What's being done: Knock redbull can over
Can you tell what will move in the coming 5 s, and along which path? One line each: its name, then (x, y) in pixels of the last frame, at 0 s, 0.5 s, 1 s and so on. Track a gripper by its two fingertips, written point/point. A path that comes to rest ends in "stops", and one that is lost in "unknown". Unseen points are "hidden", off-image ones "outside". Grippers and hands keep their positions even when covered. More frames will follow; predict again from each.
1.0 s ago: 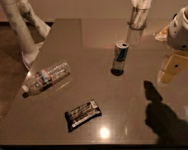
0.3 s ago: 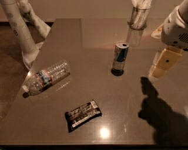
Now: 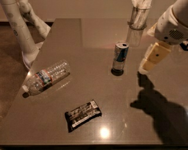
Red Bull can: (120, 57) (120, 57) (120, 57) (120, 57) (120, 57) (120, 55) (122, 52) (119, 59) (117, 65) (116, 69) (115, 71)
robot gripper: (142, 71)/(148, 33) (130, 64)/(140, 31) (119, 62)/(132, 33) (114, 62)/(126, 37) (113, 58)/(120, 42) (114, 53)/(119, 41) (115, 48)/(118, 37) (111, 57)/(113, 46) (109, 66)/(109, 54) (107, 72)/(107, 60) (105, 77)/(105, 64)

